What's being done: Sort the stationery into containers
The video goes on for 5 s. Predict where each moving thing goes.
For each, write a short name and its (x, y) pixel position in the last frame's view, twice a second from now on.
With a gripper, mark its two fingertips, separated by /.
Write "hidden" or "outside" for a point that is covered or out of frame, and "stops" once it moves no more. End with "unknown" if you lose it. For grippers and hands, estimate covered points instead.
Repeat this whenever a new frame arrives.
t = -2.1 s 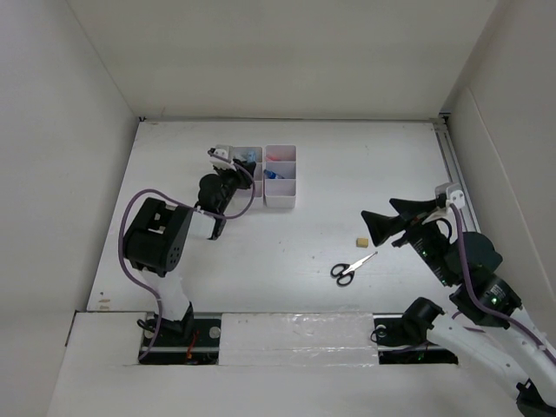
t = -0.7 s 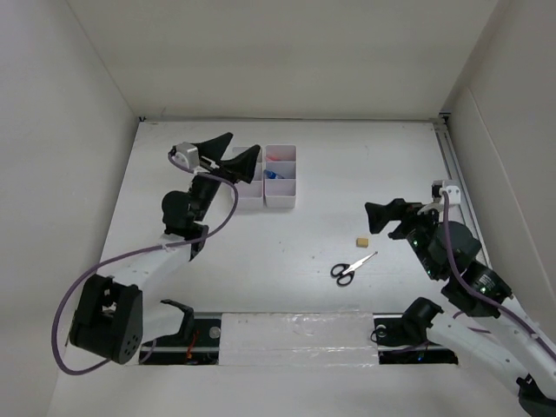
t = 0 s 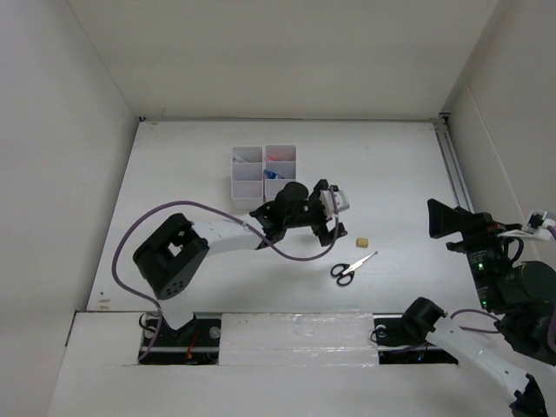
robot's left gripper: (337, 203)/(348, 232) (361, 210)/(366, 240) (362, 221)/(364, 246) (362, 227)/(364, 246) (364, 235)/(364, 248) (366, 240)/(366, 243) (329, 186)/(331, 189) (252, 132)/(255, 131) (236, 162)/(239, 161) (241, 179)/(244, 178) (246, 182)/(250, 181)
robot's right gripper: (432, 198)/(457, 206) (421, 204)/(446, 205) (418, 209)/(442, 206) (414, 211)/(438, 206) stops

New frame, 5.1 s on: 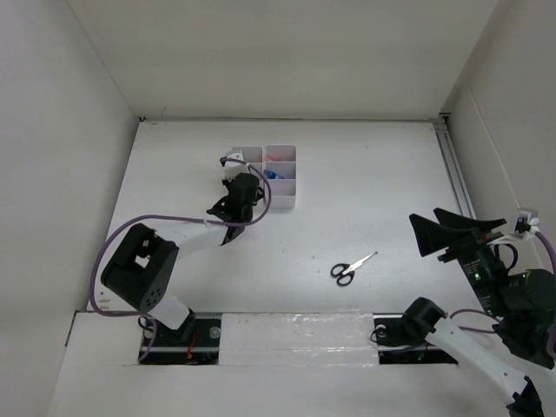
robot's left gripper: (247, 181)/(250, 180) (243, 182)/(247, 181) (240, 184)/(244, 183) (237, 185)/(246, 182) (235, 183)/(265, 174) (281, 196)/(307, 204) (314, 238)/(335, 254) (326, 249)/(347, 268) (323, 247)/(340, 263) (329, 254)/(342, 267) (340, 263)/(340, 264)
robot's right gripper: (412, 212)/(435, 207) (412, 213)/(434, 207) (411, 213)/(434, 207) (408, 215)/(431, 208) (403, 215)/(426, 207) (428, 206)/(456, 200) (401, 209)/(432, 211) (408, 214)/(437, 215) stops

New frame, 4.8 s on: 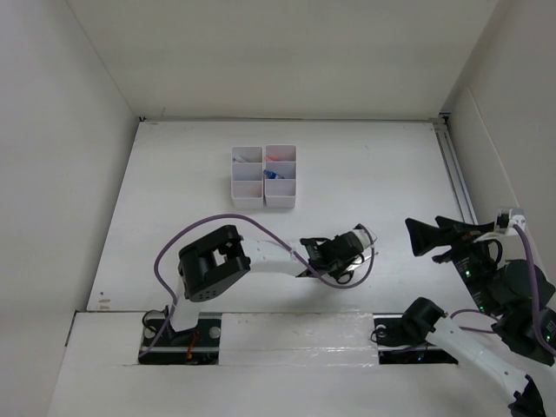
black-handled scissors: (352, 268) (350, 253) (332, 225) (300, 185) (269, 157) (266, 169) (267, 165) (262, 150) (260, 159) (269, 170) (269, 170)
robot's left gripper: (338, 262)/(340, 266) (340, 261)/(341, 262) (325, 227)/(326, 227) (287, 187)/(288, 187) (257, 163)/(258, 163) (256, 183)/(257, 183) (260, 181)/(261, 181) (247, 157)/(248, 157) (249, 174)/(251, 174) (257, 182)/(258, 182) (256, 182)/(257, 182)
robot's right gripper: (408, 217)/(437, 215) (410, 218)/(438, 216) (417, 218)/(445, 216) (419, 217)/(447, 215) (419, 217)/(447, 215) (417, 219)/(445, 217) (408, 220)/(435, 215) (332, 225)/(351, 209) (289, 191)/(301, 165) (266, 171)/(279, 154) (265, 170)/(271, 161)

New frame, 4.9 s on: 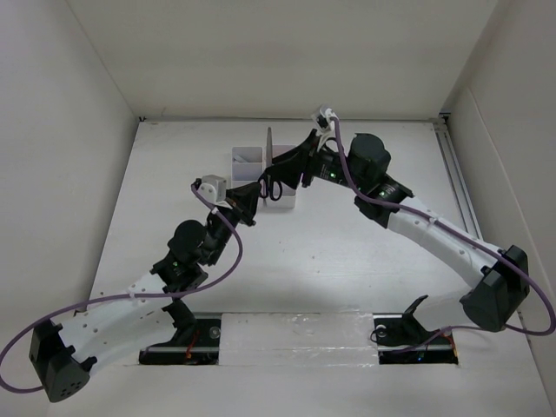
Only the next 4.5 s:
black-handled scissors: (270, 170) (266, 167) (267, 167) (277, 166) (273, 164) (275, 172) (276, 175) hidden (281, 194) (281, 194)
robot's left gripper: (257, 182)/(258, 183) (252, 180)/(253, 181) (237, 180)/(269, 188) (214, 197)/(244, 195) (179, 215)/(209, 220) (180, 218)/(211, 223) (181, 218)/(212, 226) (182, 219)/(213, 227) (172, 213)/(205, 212) (137, 213)/(168, 201)
robot's right gripper: (266, 169)/(272, 160) (260, 176)/(264, 171) (264, 174)/(266, 172) (274, 174)/(275, 172) (269, 168)/(270, 166) (274, 181)/(275, 178) (275, 180)/(276, 177) (270, 194)/(277, 173) (286, 158)/(312, 138) (386, 167)/(418, 166)

